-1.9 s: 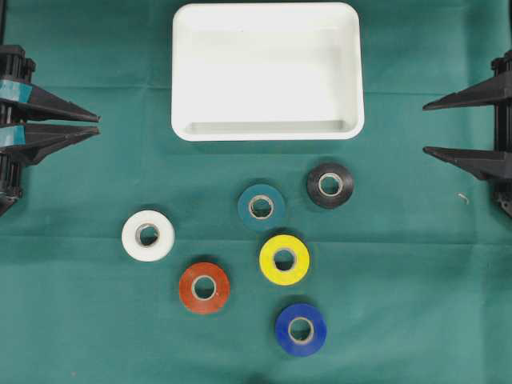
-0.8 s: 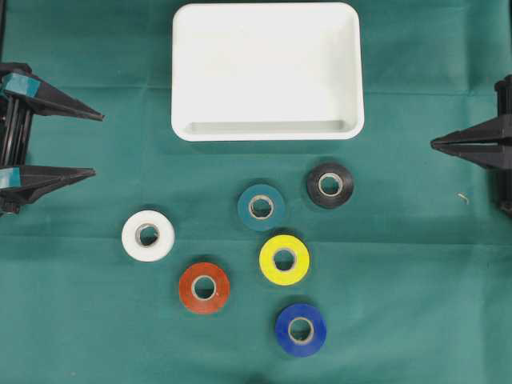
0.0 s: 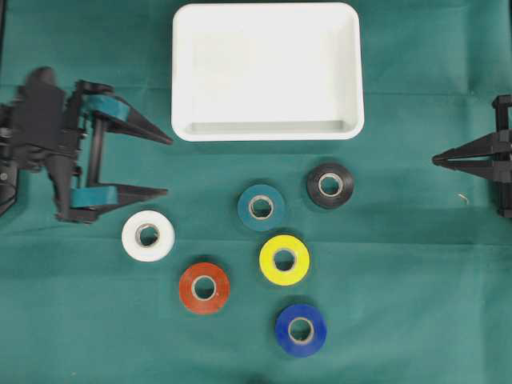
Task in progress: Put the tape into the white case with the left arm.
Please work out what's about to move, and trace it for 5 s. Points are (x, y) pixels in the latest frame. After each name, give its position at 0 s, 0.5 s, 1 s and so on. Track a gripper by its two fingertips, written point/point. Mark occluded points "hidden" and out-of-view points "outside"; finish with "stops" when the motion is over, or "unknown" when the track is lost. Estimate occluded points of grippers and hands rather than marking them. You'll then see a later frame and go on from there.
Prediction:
robot's left gripper: (169, 135)/(161, 200) (195, 150)/(188, 211) (196, 154)/(189, 214) (219, 195)/(205, 255) (235, 216)/(220, 275) (270, 218)/(254, 274) (291, 216)/(277, 270) (301, 214)/(288, 266) (298, 212)/(287, 262) (295, 234)/(290, 248) (295, 236)/(290, 250)

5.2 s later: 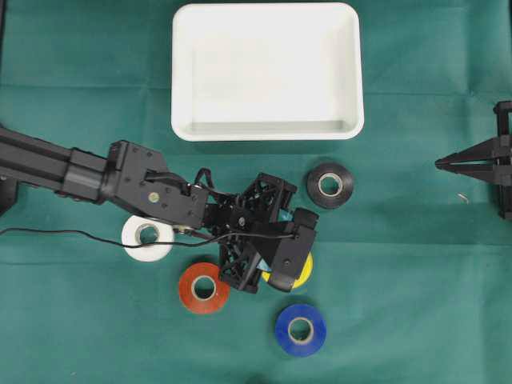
yellow tape roll: (287, 263) (265, 228) (243, 193) (228, 150) (218, 100) (208, 51) (214, 52) stops
robot's left gripper: (299, 241)/(294, 255) (289, 240)/(283, 255) (254, 183)/(250, 198) (229, 110)/(229, 125) (212, 32)/(215, 46) (205, 23)/(209, 36) (202, 15)/(212, 44) (200, 8)/(214, 49) (203, 48)/(209, 94) (194, 121)/(191, 170) (170, 159)/(163, 208)

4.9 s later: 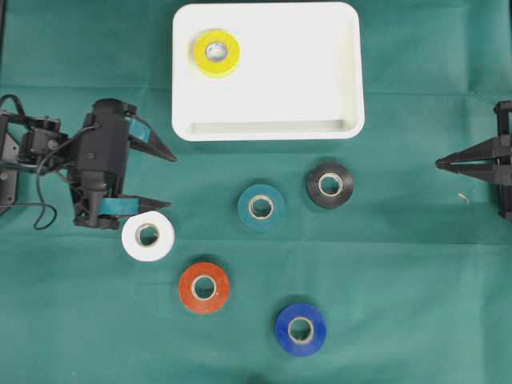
white tape roll: (148, 235) (148, 235) (148, 235) (148, 235) (148, 235) (148, 235) (148, 235) (151, 236) (154, 239) (157, 234) (169, 211)
robot's left gripper: (174, 157)/(167, 206) (168, 159)/(160, 208) (149, 164)/(141, 211) (145, 174)/(134, 221) (143, 183)/(132, 228) (152, 193)/(141, 236) (162, 203)/(151, 245) (163, 215)/(159, 229) (164, 215)/(160, 229) (163, 217)/(159, 232) (177, 187)/(174, 202)

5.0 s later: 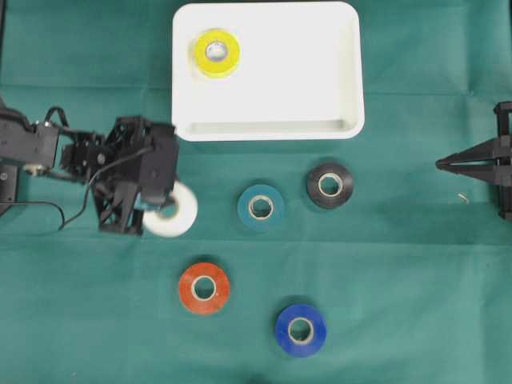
white tape roll: (170, 209) (187, 143) (211, 103) (211, 97) (219, 97) stops
robot's left gripper: (177, 185)/(175, 200) (192, 117)/(192, 132) (218, 75)/(219, 90) (218, 68)/(219, 82) (215, 55)/(218, 100) (209, 52)/(213, 98) (191, 80)/(192, 130) (181, 128)/(178, 178) (161, 146)/(157, 196) (149, 148)/(144, 198) (149, 148)/(144, 198)

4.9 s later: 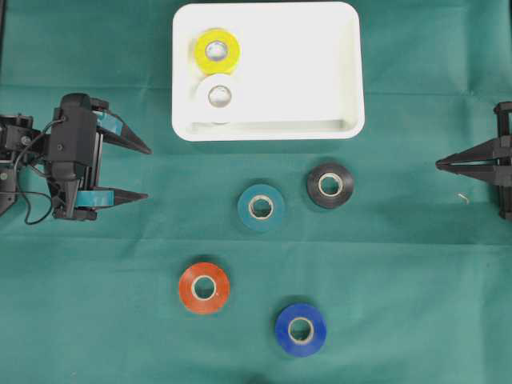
robot's left gripper: (149, 148)/(144, 198) (153, 147)/(148, 197) (173, 146)/(168, 197) (237, 154)/(231, 203) (274, 160)/(268, 208) (304, 166)/(297, 213) (323, 174)/(314, 219) (334, 181)/(324, 225) (339, 183)/(329, 226) (335, 198)/(332, 211) (339, 194)/(336, 207)

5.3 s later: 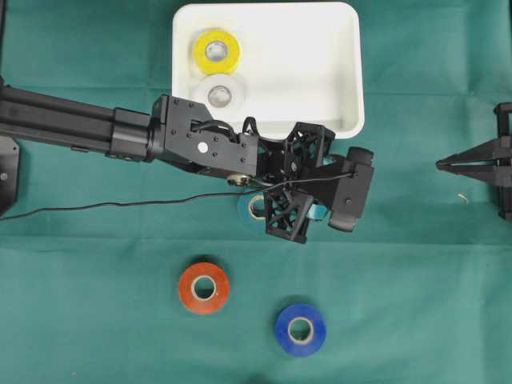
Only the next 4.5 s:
robot's left gripper: (338, 189)/(334, 203) (330, 142)/(328, 156) (327, 102)/(326, 116) (327, 103)/(325, 120) (329, 90)/(325, 137) (318, 113)/(309, 164) (273, 115)/(265, 169) (239, 126)/(232, 182) (200, 146)/(192, 202) (191, 152)/(182, 208)

